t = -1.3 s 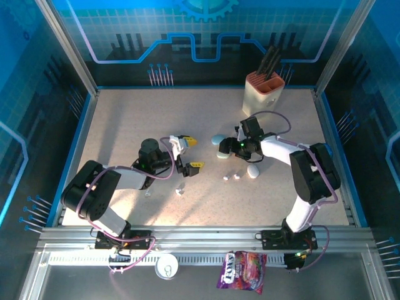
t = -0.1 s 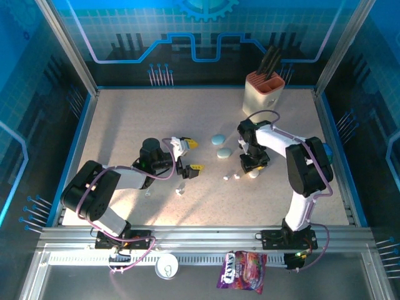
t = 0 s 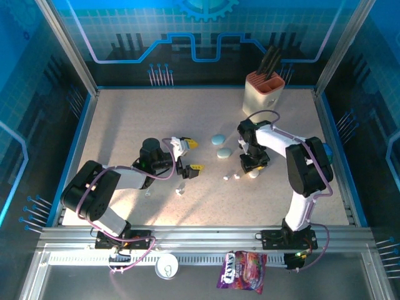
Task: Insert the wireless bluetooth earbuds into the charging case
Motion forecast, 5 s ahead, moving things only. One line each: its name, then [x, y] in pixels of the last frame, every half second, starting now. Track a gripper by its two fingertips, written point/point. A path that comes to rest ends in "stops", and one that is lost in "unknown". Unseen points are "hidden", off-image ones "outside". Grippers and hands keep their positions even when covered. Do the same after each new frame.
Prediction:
white oval charging case: [253, 171] hidden hidden hidden [205, 160] [200, 156] [198, 154] [198, 153] [198, 153] [197, 147] [196, 139]
robot's left gripper: [198, 146]/[204, 166] [178, 137]/[189, 149] [166, 134]/[180, 142] [165, 137]/[179, 143] [162, 141]/[175, 141] [180, 152]/[185, 145] [192, 155]/[194, 150] [194, 156]/[196, 152] [196, 155]/[197, 153] [192, 143]/[193, 141] [193, 134]/[193, 132]
robot's right gripper: [249, 172]/[257, 169] [227, 168]/[232, 162] [209, 172]/[215, 163] [211, 175]/[216, 167] [210, 169]/[214, 163] [201, 161]/[204, 155] [200, 160]/[203, 154] [199, 160]/[202, 154] [199, 161]/[202, 152] [205, 139]/[218, 129] [208, 125]/[212, 129]

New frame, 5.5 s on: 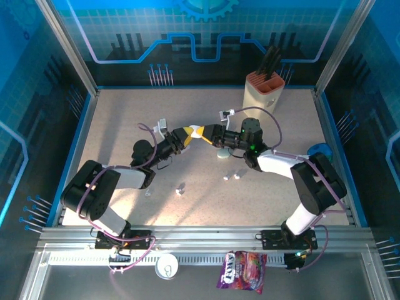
white oval charging case: [195, 131] [194, 129] [202, 130] [203, 133] [202, 135] [202, 135] [203, 135] [204, 137] [204, 141] stops
robot's left gripper: [193, 132]/[192, 130] [188, 129]/[189, 126] [189, 127]/[197, 140] [198, 131]/[203, 147] [204, 134]/[207, 145] [205, 133]/[207, 143] [206, 135]/[207, 142] [206, 137]/[208, 144] [207, 142]/[208, 149] stops
robot's right gripper: [198, 131]/[200, 134] [198, 131]/[199, 132] [207, 131]/[208, 133] [208, 134]/[208, 137] [208, 135]/[208, 137] [207, 136]/[208, 138] [207, 136]/[208, 138] [216, 132]/[219, 138] [203, 145]/[214, 130] [204, 147]/[216, 130] [213, 135]/[228, 122]

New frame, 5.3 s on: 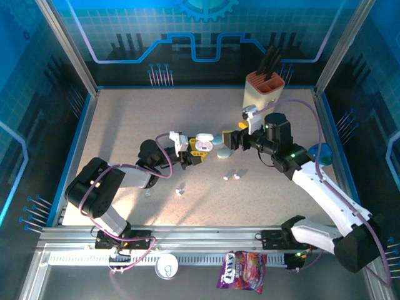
white oval charging case: [204, 143] [197, 139] [187, 133] [172, 124] [167, 121] [167, 121] [168, 122] [169, 123] [180, 129] [196, 137] [203, 141]
white earbud: [227, 178] [227, 178] [227, 178] hidden hidden hidden hidden hidden hidden [232, 160] [228, 155]
robot's left gripper: [207, 144]/[208, 152] [204, 142]/[206, 149] [191, 136]/[194, 142] [172, 125]/[176, 130] [169, 124]/[174, 128] [169, 124]/[174, 128] [170, 124]/[174, 129] [170, 125]/[174, 129] [184, 132]/[187, 137] [197, 139]/[200, 145] [205, 142]/[207, 148]
robot's right gripper: [224, 133]/[239, 125] [234, 158]/[246, 159] [227, 174]/[240, 170] [223, 180]/[230, 172] [225, 180]/[229, 173] [225, 178]/[228, 173] [226, 176]/[228, 173] [227, 173]/[229, 170] [235, 163]/[238, 163] [233, 158]/[236, 159] [231, 152]/[232, 153]

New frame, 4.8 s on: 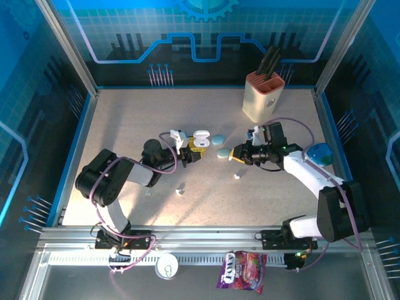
white oval charging case: [201, 140] [206, 143] [210, 146] [212, 147] [214, 148] [213, 146] [203, 139] stops
white earbud: [230, 158] [224, 151] [215, 149] [212, 148] [212, 149] [211, 148] [200, 142] stops
robot's left gripper: [203, 142]/[206, 148] [208, 144]/[211, 150] [212, 148]/[215, 155] [215, 149]/[218, 155] [215, 148]/[218, 155] [214, 147]/[217, 153] [203, 141]/[206, 146] stops
robot's right gripper: [231, 155]/[233, 156] [227, 148]/[228, 149] [216, 145]/[218, 147] [211, 145]/[213, 147] [211, 147]/[214, 149] [216, 145]/[223, 148] [236, 166]/[245, 170] [233, 173]/[240, 178] [231, 168]/[236, 172] [231, 168]/[237, 172] [232, 172]/[236, 175]

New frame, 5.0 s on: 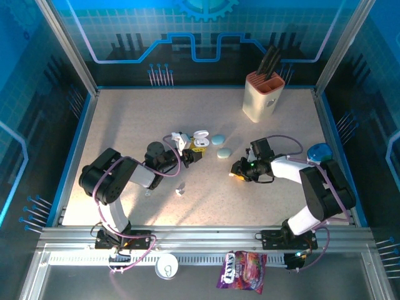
white oval charging case: [201, 139] [201, 139] [201, 143] [203, 146] [206, 148] [206, 149] [206, 149] [205, 149] [205, 148] [207, 143] [209, 143]
white earbud: [199, 142] [199, 142] [198, 146] [200, 149] [202, 151] [202, 151] [202, 151] [202, 151] hidden hidden hidden
white earbud: [231, 174] [234, 173] hidden hidden hidden hidden hidden [208, 151] hidden hidden hidden
robot's left gripper: [202, 142]/[205, 147] [202, 141]/[205, 147] [202, 144]/[205, 150] [204, 148]/[207, 154] [206, 149]/[209, 156] [206, 150]/[209, 156] [206, 150]/[209, 156] [206, 150]/[209, 156] [206, 150]/[209, 156] [208, 143]/[211, 149] [212, 143]/[214, 150]
robot's right gripper: [232, 172]/[236, 175] [234, 173]/[237, 174] [227, 152]/[231, 151] [212, 146]/[215, 143] [211, 149]/[214, 147] [211, 151]/[214, 148] [208, 153]/[216, 146] [206, 138]/[216, 133] [203, 139]/[214, 134] [213, 141]/[225, 140] [209, 141]/[214, 146]

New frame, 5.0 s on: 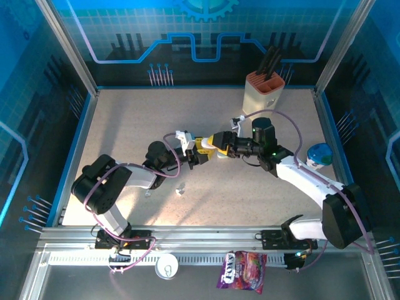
white oval charging case: [209, 143] [209, 143] [222, 154] [238, 168] [245, 172] stops
robot's left gripper: [212, 143]/[214, 150] [212, 143]/[214, 149] [208, 142]/[214, 162] [206, 148]/[211, 169] [200, 142]/[209, 161] [180, 135]/[194, 150] [175, 139]/[187, 150] [177, 143]/[186, 152] [180, 146]/[185, 152] [180, 132]/[188, 135] [186, 139]/[192, 134]
robot's right gripper: [209, 141]/[214, 146] [213, 142]/[214, 143] [225, 142]/[226, 143] [242, 165]/[244, 167] [247, 166]/[257, 171] [239, 156]/[252, 157] [227, 159]/[241, 158] [226, 157]/[240, 156] [227, 156]/[241, 155] [224, 149]/[238, 148] [219, 145]/[232, 143]

